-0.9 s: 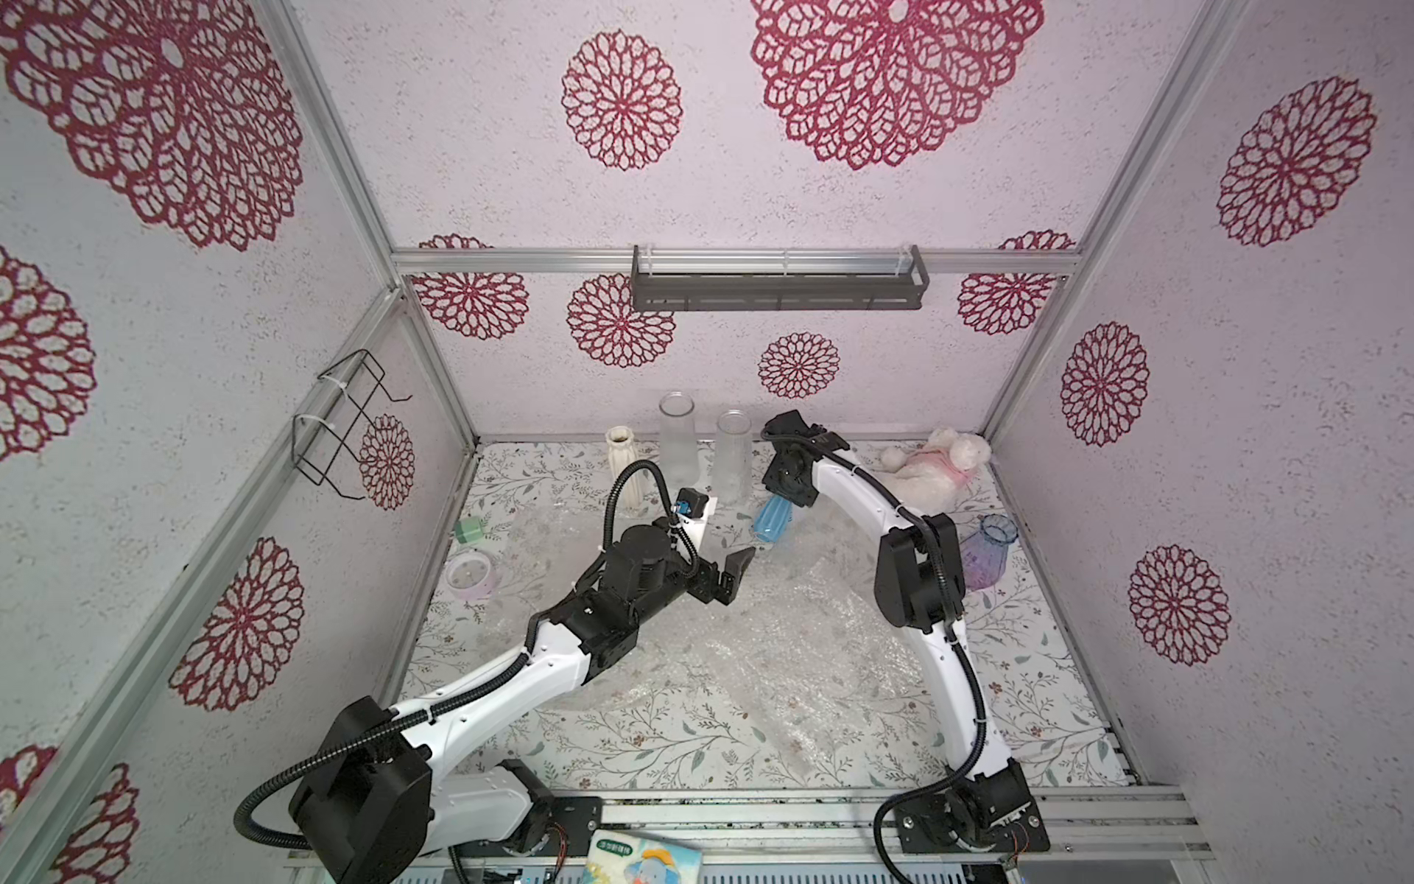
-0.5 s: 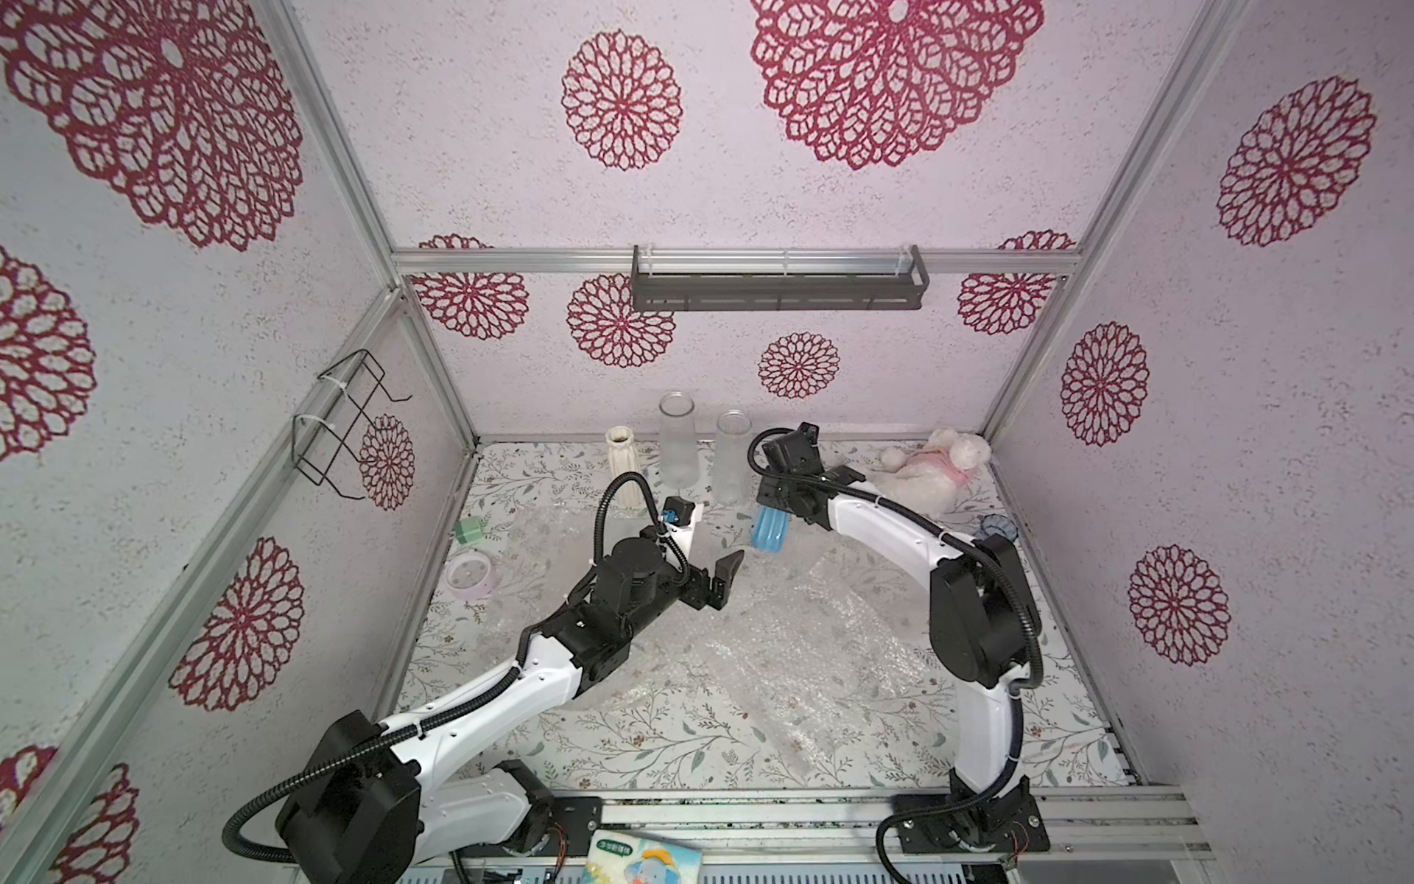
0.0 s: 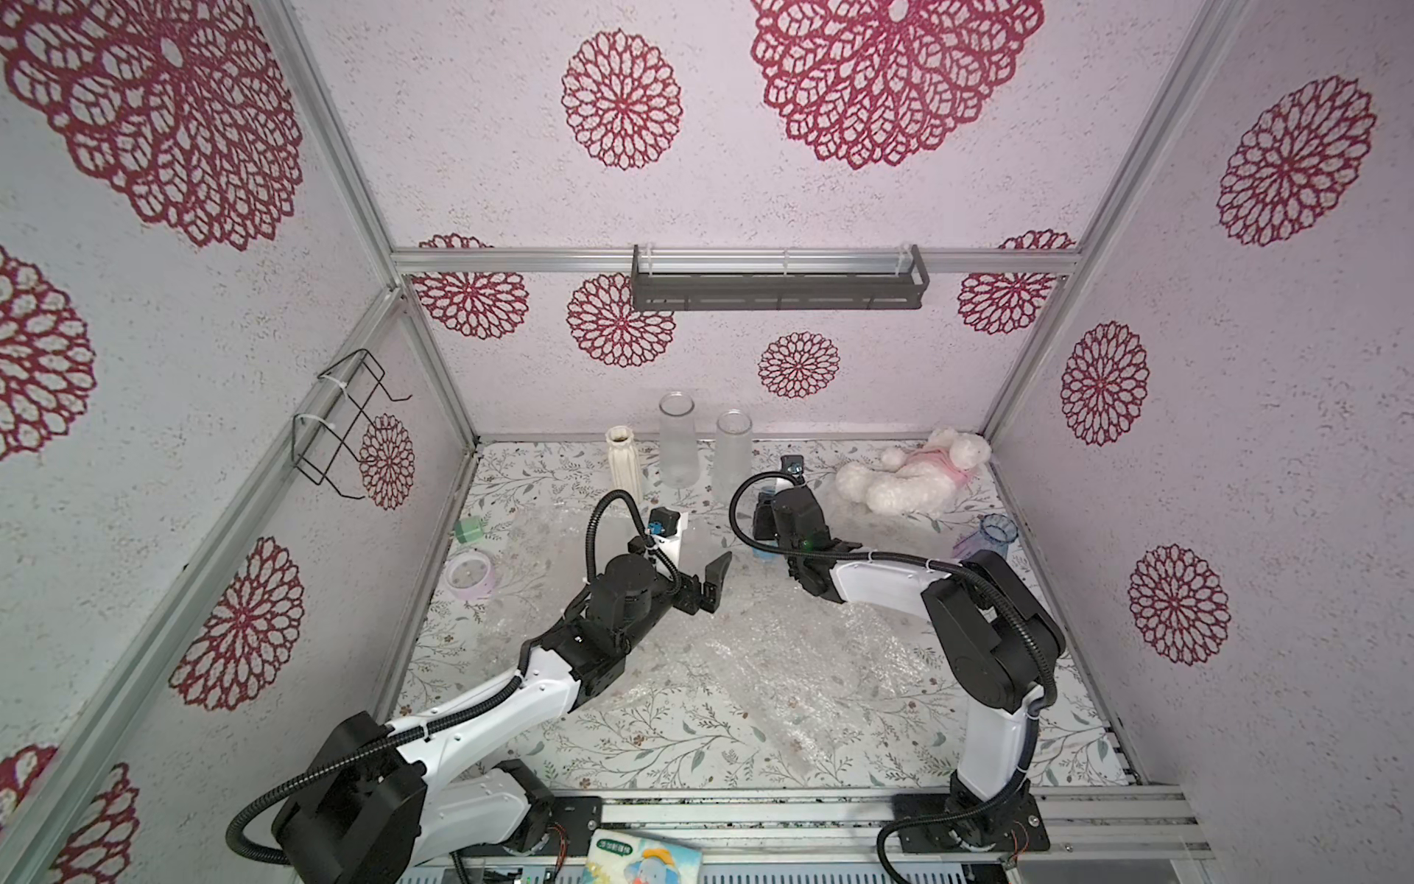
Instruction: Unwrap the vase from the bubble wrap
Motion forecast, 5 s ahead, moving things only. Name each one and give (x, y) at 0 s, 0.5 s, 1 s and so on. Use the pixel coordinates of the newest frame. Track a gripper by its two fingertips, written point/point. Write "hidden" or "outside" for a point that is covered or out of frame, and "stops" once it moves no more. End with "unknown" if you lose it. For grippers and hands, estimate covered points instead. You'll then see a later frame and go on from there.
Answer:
robot's left gripper: (674, 534)/(728, 555) (664, 535)/(719, 553) (662, 537)/(716, 554) (662, 538)/(715, 554) (662, 538)/(715, 553) (641, 536)/(697, 547) (525, 550)/(587, 533) (467, 580)/(524, 555) (482, 563)/(536, 543) stops
robot's right gripper: (761, 494)/(778, 494) (753, 483)/(771, 481) (755, 488)/(772, 486) (756, 488)/(776, 486) (750, 484)/(779, 482) (749, 475)/(804, 468) (868, 540)/(934, 545) (928, 570)/(992, 586) (922, 565)/(982, 575) stops

